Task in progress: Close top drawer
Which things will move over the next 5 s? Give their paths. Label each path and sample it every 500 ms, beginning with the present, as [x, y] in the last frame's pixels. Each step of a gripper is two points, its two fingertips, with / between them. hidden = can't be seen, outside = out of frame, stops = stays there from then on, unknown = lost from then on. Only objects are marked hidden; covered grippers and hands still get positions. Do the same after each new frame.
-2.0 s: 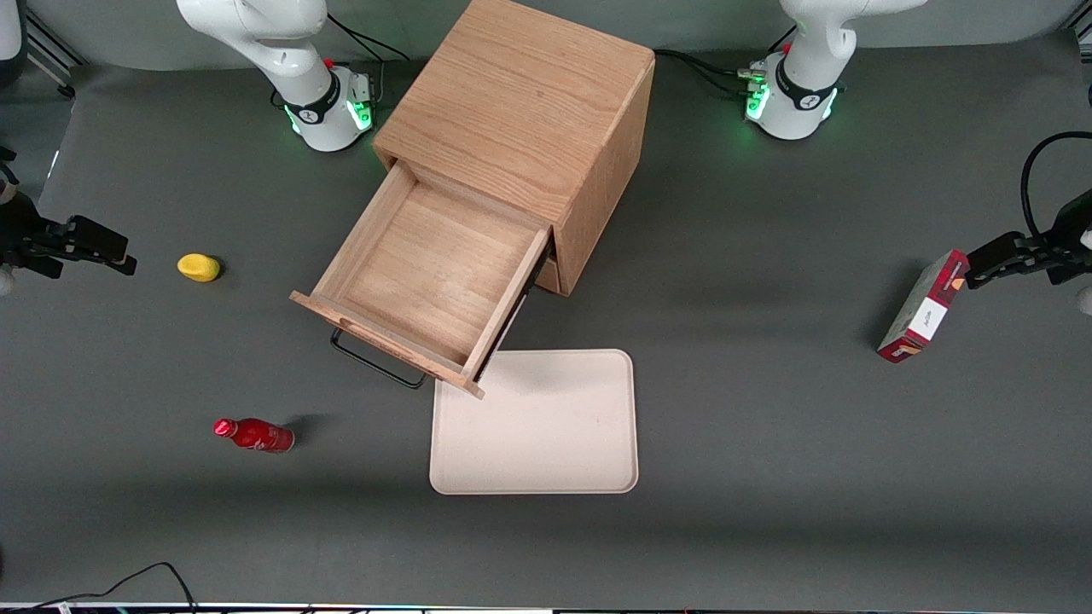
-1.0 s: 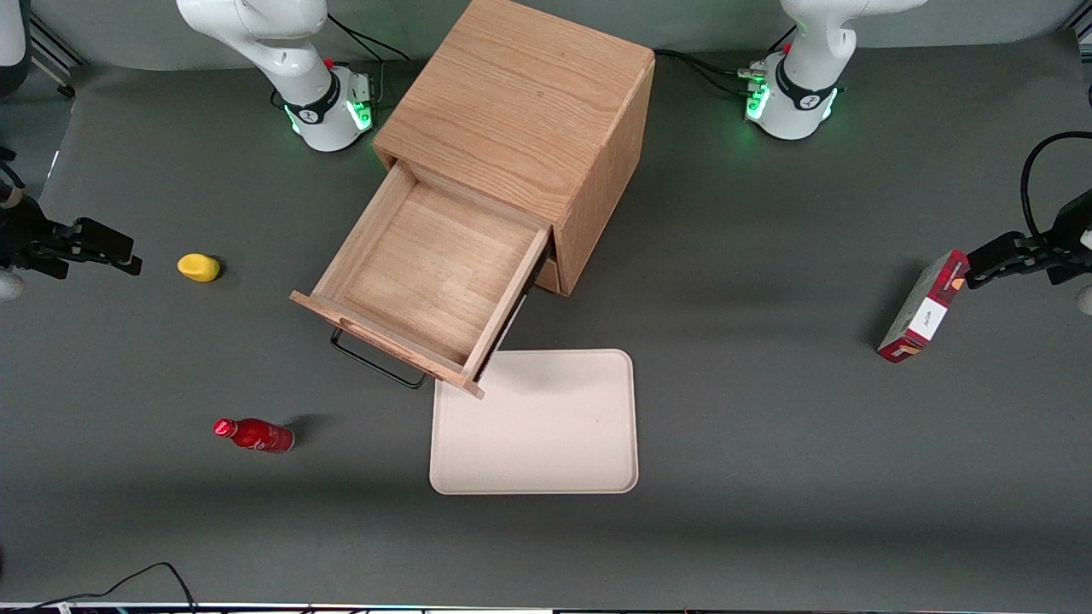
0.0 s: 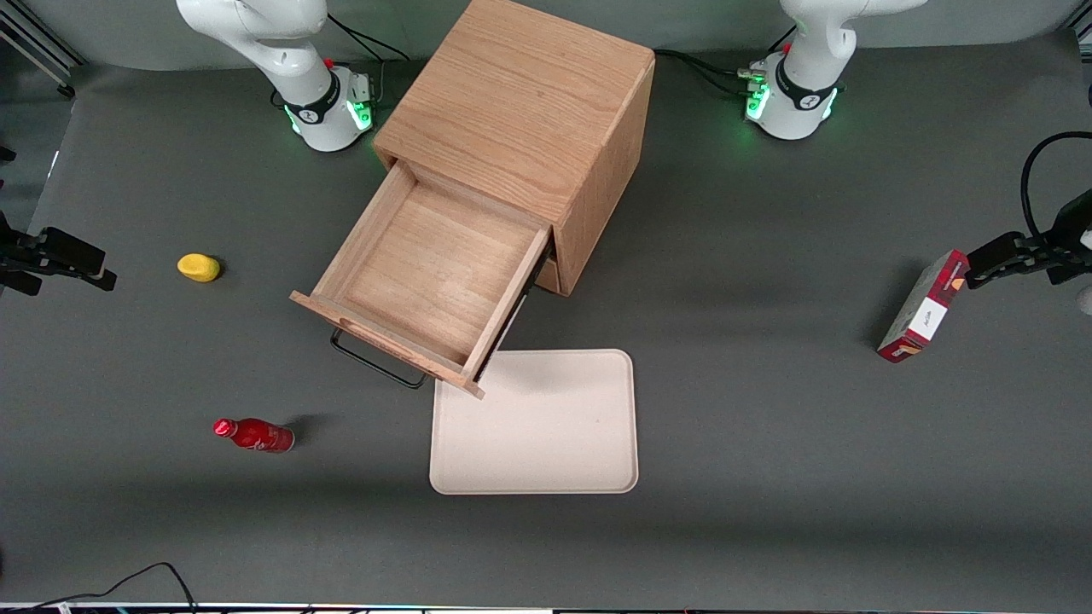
gripper: [43, 289]/[112, 285] [36, 291]/[105, 285] [101, 301]/[170, 291] [205, 318]/[275, 309] [217, 316]/[286, 295] [233, 347]/[284, 294] [239, 357]/[287, 302] [285, 390]/[324, 340] [316, 396]/[352, 351] [325, 394]/[361, 352] [337, 393]/[374, 355]

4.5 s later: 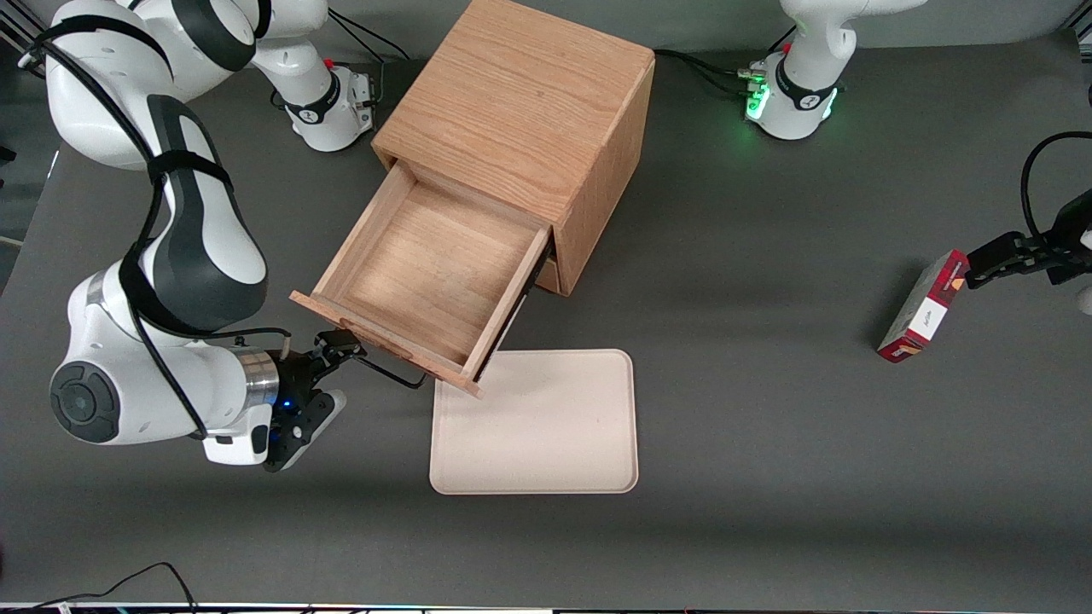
wooden top drawer: [430, 278] [430, 278] [430, 278] [430, 278] [442, 259] [453, 241] [462, 226] [471, 212] [481, 195] [491, 179] [500, 165]
gripper: [326, 393]/[362, 352] [338, 393]/[375, 355] [341, 390]/[378, 355] [345, 389]/[381, 356] [361, 368]/[397, 336] [366, 343]/[404, 312] [372, 323]/[409, 293] [377, 301]/[415, 273] [387, 284]/[425, 258] [408, 268]/[446, 242] [417, 250]/[455, 223]

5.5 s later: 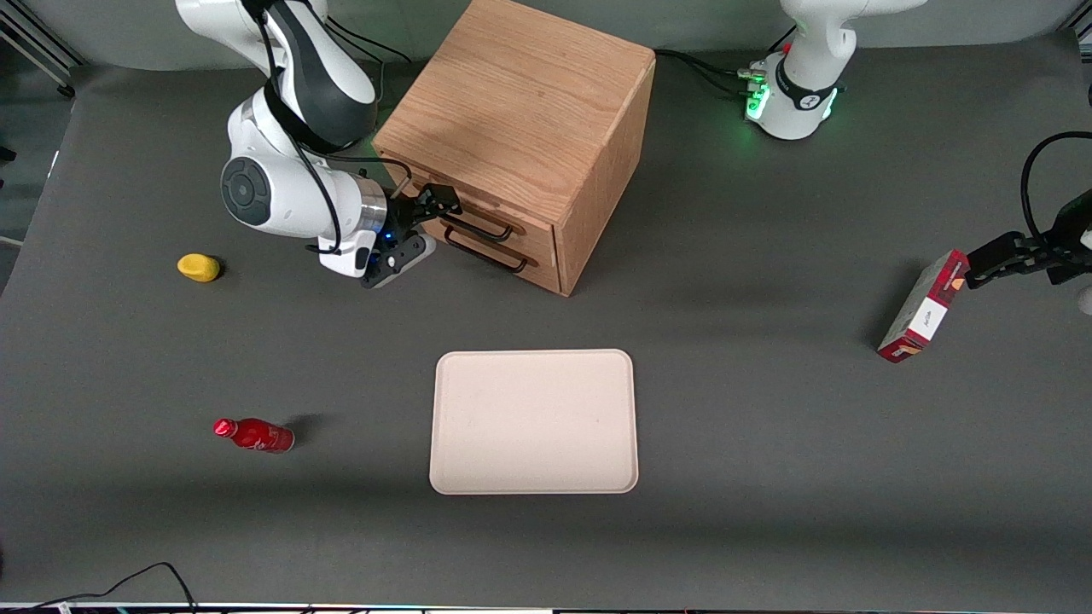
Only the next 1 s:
gripper: [420, 235]/[459, 208] [421, 237]/[459, 209] [378, 234]/[426, 201]

